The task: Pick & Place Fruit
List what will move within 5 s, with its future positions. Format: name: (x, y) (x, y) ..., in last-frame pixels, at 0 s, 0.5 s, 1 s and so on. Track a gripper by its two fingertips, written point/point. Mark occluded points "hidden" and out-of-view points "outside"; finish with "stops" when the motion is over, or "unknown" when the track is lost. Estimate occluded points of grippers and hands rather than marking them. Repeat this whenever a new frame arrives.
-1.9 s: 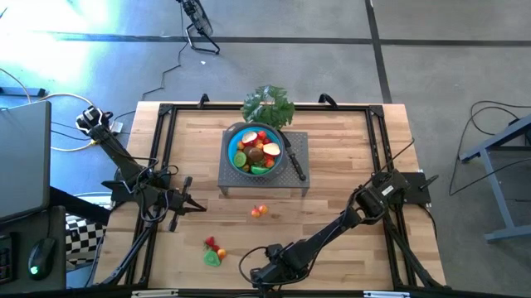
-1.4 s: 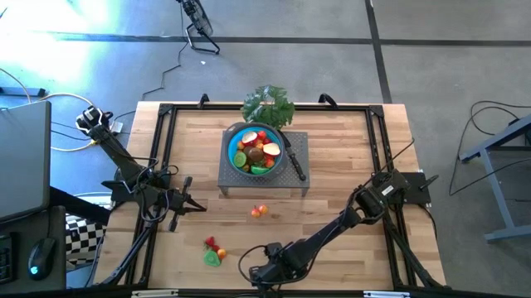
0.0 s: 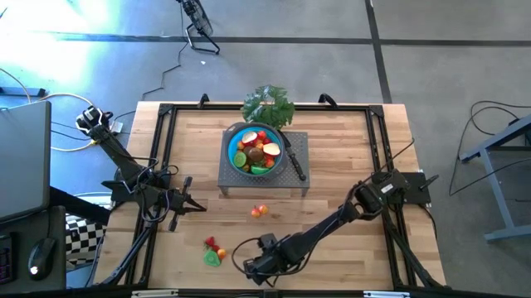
red strawberry piece: hidden hidden (251, 194) hidden hidden hidden hidden (272, 137) stops
robot's left gripper: (206, 211)/(206, 211) (206, 211)/(206, 211) (206, 211)/(206, 211) (205, 215)/(205, 215) (207, 210)/(207, 210) (209, 197)/(209, 197) (209, 192)/(209, 192) stops
robot's right gripper: (261, 268)/(267, 267) (251, 241)/(256, 239) (249, 197)/(254, 194) (259, 151)/(264, 146) (270, 134)/(274, 130) (268, 140)/(274, 133) (262, 141)/(269, 133) (270, 177)/(271, 176) (277, 207)/(277, 207) (273, 228)/(273, 228) (276, 228)/(276, 228)

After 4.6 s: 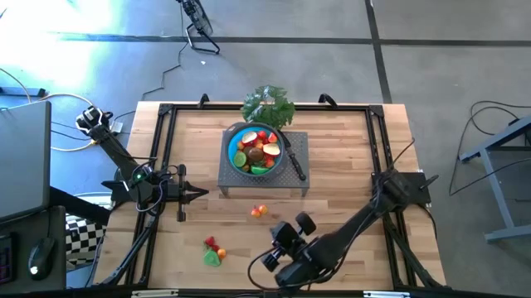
robot's right gripper: (272, 228)/(272, 228) (279, 228)/(279, 228) (276, 238)/(276, 238) (276, 230)/(276, 230) (272, 224)/(272, 223) (268, 221)/(272, 211) (264, 223)/(271, 208) (263, 216)/(270, 203) (257, 216)/(263, 203) stops

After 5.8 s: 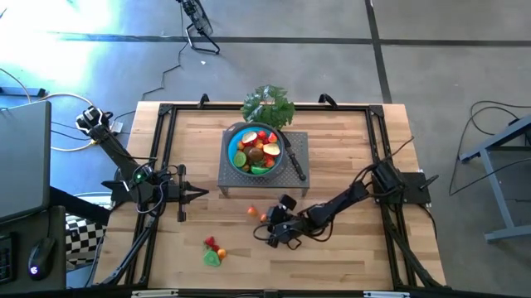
small orange-red fruit: (265, 218) (260, 214) (263, 186) (264, 160) (267, 162) stops
robot's right gripper: (262, 222)/(264, 216) (256, 223)/(259, 216) (260, 193)/(264, 186) (259, 160)/(264, 154) (258, 165)/(265, 155) (279, 187)/(282, 181) (281, 214)/(281, 213) (274, 222)/(274, 222) (270, 228)/(270, 227) (270, 226)/(270, 226) (299, 205)/(299, 205)

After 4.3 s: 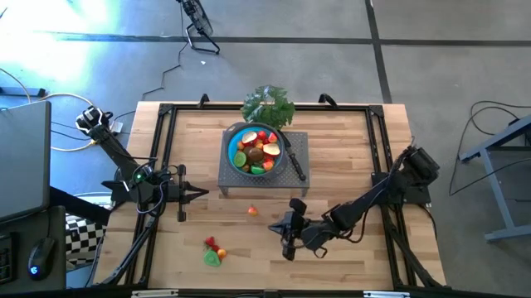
robot's left gripper: (209, 193)/(209, 193) (209, 201)/(209, 201) (209, 193)/(209, 193) (225, 207)/(225, 207) (242, 223)/(242, 223) (255, 227)/(255, 227) (250, 226)/(250, 226) (252, 223)/(252, 223) (248, 232)/(248, 232) (249, 226)/(250, 226) (241, 218)/(251, 227)
robot's right gripper: (269, 229)/(269, 228) (286, 213)/(286, 213) (313, 195)/(313, 195) (318, 183)/(318, 182) (319, 188)/(319, 188) (330, 184)/(330, 184) (333, 184)/(333, 184) (333, 185)/(333, 185) (333, 184)/(333, 184) (333, 183)/(333, 183) (332, 179)/(332, 178)

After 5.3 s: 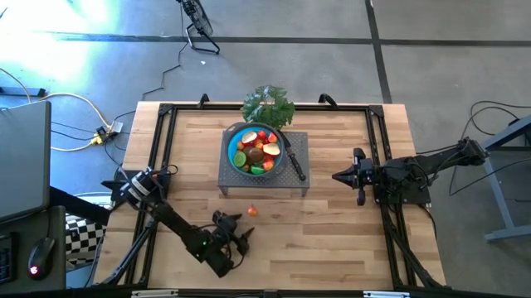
small orange-red fruit: (253, 211) (253, 211) (253, 211) (253, 211) (252, 209) (253, 217) (259, 225) (262, 224) hidden hidden hidden
robot's left gripper: (242, 214)/(254, 227) (246, 208)/(257, 220) (249, 202)/(261, 215) (251, 203)/(259, 212) (252, 206)/(258, 212) (254, 214)/(258, 219) (262, 221)/(266, 226) (270, 216)/(274, 222) (262, 176)/(267, 182) (255, 142)/(261, 146) (254, 134)/(260, 140)

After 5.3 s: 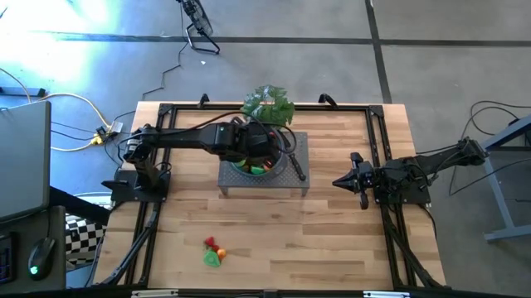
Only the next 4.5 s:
robot's left gripper: (258, 134)/(265, 139) (260, 138)/(265, 144) (265, 154)/(266, 155) (276, 176)/(277, 177) (272, 179)/(273, 180) (270, 198)/(270, 199) (248, 210)/(248, 211) (215, 213)/(215, 214) (199, 212)/(198, 213) (199, 212)/(199, 213)
robot's right gripper: (333, 184)/(333, 184) (333, 185)/(333, 185) (334, 188)/(334, 188) (334, 188)/(334, 188) (334, 188)/(334, 188) (334, 188)/(333, 188) (332, 183)/(332, 183) (333, 173)/(333, 173) (325, 174)/(325, 174) (319, 176)/(319, 176)

